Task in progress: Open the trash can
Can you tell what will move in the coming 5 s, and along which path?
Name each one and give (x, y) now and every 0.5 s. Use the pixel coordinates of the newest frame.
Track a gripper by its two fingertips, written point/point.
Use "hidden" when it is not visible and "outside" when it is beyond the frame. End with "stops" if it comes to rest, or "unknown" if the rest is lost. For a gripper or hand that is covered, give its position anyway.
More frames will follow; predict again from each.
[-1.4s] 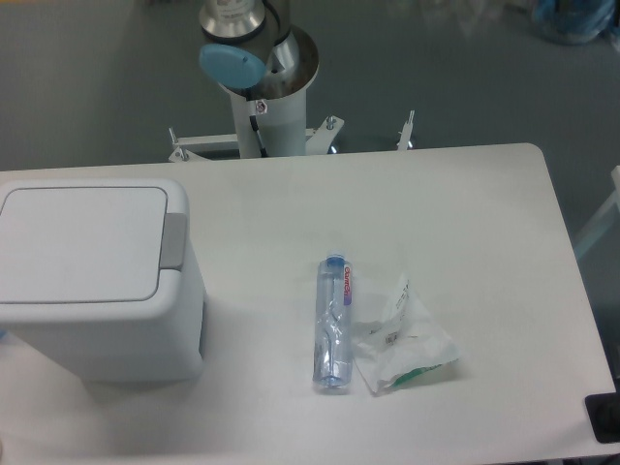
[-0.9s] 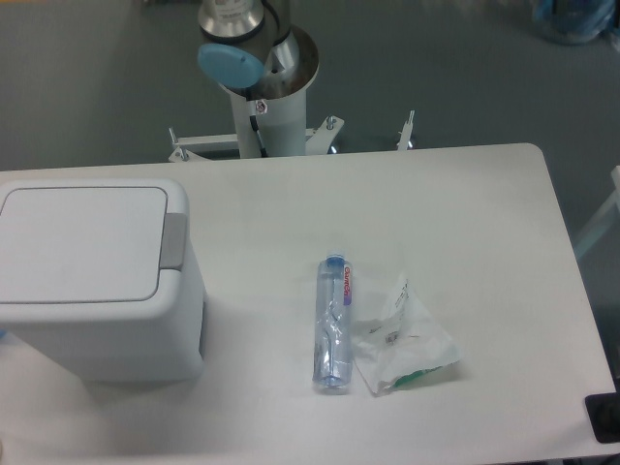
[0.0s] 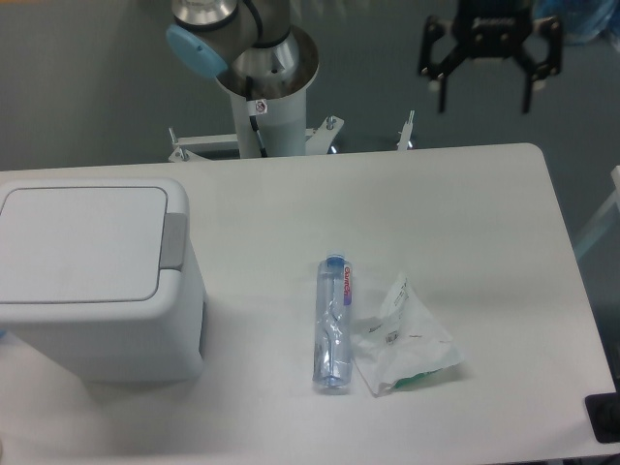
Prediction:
white trash can lid: (81, 244) (81, 244) (81, 244) (81, 244) (81, 244) (81, 244) (81, 244) (81, 244) (81, 244) (61, 232) (20, 206)
gripper: (518, 111)/(440, 111) (438, 173)/(362, 176) (357, 222)/(283, 220) (290, 255)/(216, 251) (267, 256)/(193, 254) (257, 256)/(185, 254) stops

